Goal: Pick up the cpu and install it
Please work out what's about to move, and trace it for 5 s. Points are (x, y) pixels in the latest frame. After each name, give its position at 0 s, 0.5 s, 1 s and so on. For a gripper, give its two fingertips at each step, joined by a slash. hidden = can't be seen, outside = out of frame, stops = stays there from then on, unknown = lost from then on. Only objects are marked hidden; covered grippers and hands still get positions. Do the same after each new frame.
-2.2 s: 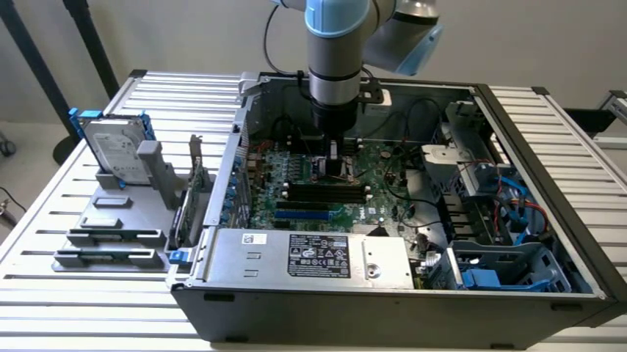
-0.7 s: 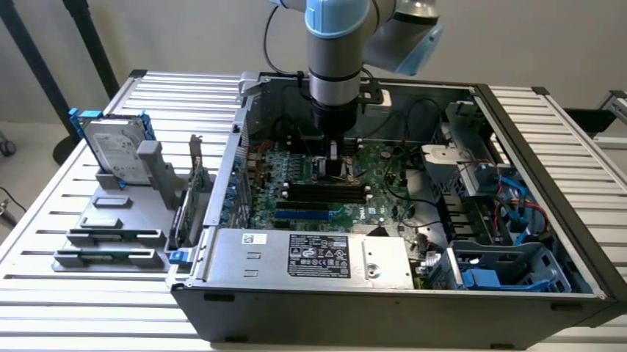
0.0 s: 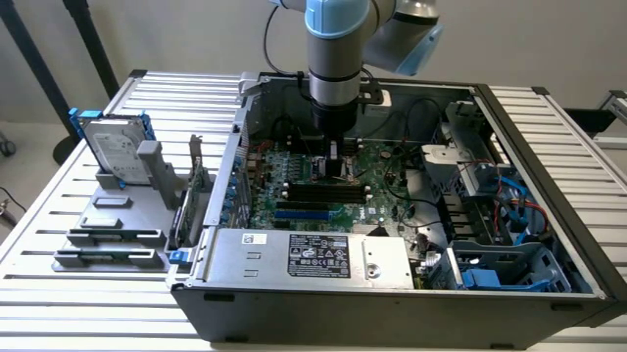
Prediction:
gripper: (333, 179)/(332, 159) (333, 178)/(332, 158) (333, 172)/(333, 152) (330, 168)/(330, 150) (323, 165)/(323, 153) (315, 160)/(315, 157) (314, 158)/(314, 158) (314, 158)/(314, 158) (314, 158)/(314, 158) (316, 158)/(316, 158) (325, 153)/(325, 153)

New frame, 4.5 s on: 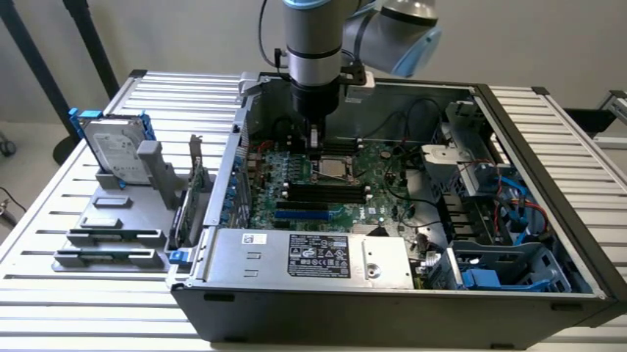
gripper: (316, 158)/(316, 158) (325, 153)/(325, 153) (337, 146)/(337, 146) (349, 144)/(349, 144) (362, 144)/(362, 143) (374, 143)/(374, 143) (385, 144)/(385, 143) (390, 145)/(390, 145) (391, 149)/(391, 148) (390, 152)/(390, 152) (388, 156)/(388, 155)

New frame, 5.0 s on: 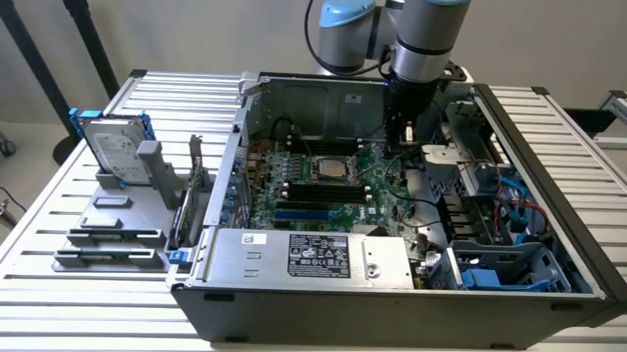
metal CPU socket load plate: (363, 159) (363, 159) (362, 159) (360, 159) (357, 158) (355, 158) (352, 158) (346, 161) (340, 163) (334, 166) (333, 167)
gripper: (388, 156)/(388, 155) (386, 156)/(386, 156) (378, 156)/(378, 156) (370, 155)/(370, 155) (361, 153)/(361, 153) (355, 153)/(355, 153) (345, 154)/(345, 154) (333, 155)/(333, 155) (321, 157)/(321, 157) (316, 160)/(316, 159) (315, 163)/(315, 163)

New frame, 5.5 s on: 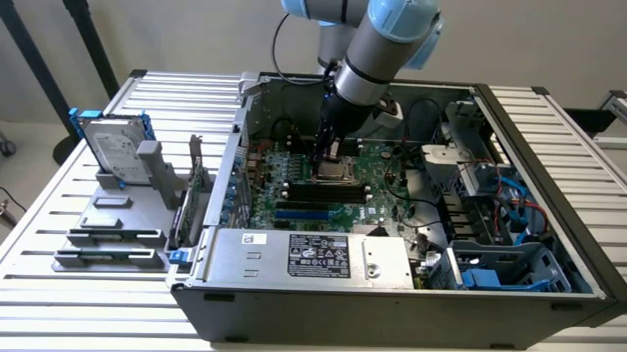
gripper: (314, 165)/(314, 165) (314, 167)/(314, 166) (315, 168)/(315, 168) (313, 167)/(313, 167) (311, 162)/(311, 161) (306, 158)/(306, 158) (301, 155)/(301, 155) (296, 155)/(296, 154) stops

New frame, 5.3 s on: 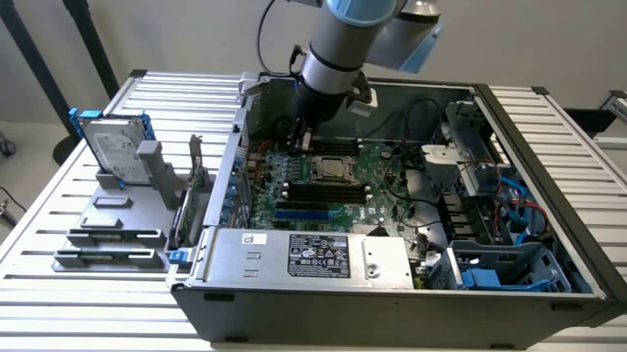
gripper: (293, 154)/(293, 154) (287, 153)/(287, 152) (286, 152)/(286, 152) (287, 151)/(287, 151) (288, 149)/(288, 148) (289, 146)/(289, 146) (289, 144)/(289, 144) (289, 141)/(289, 141) (289, 137)/(289, 137) (289, 134)/(289, 134) (289, 132)/(290, 132)

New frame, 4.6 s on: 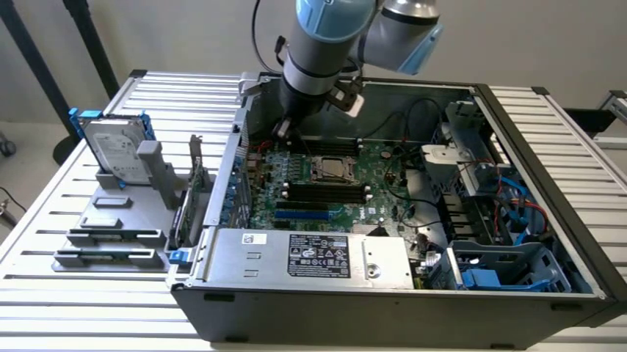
thin metal socket lever: (305, 143) (306, 143) (307, 143) (308, 143) (310, 143) (314, 144) (319, 145) stops
gripper: (289, 134)/(289, 133) (290, 132)/(290, 132) (292, 132)/(292, 132) (295, 132)/(295, 132) (299, 132)/(299, 131) (303, 131)/(303, 131) (308, 132)/(308, 132) (311, 134)/(311, 134) (312, 139)/(313, 139) (313, 142)/(313, 142) (314, 145)/(314, 145)

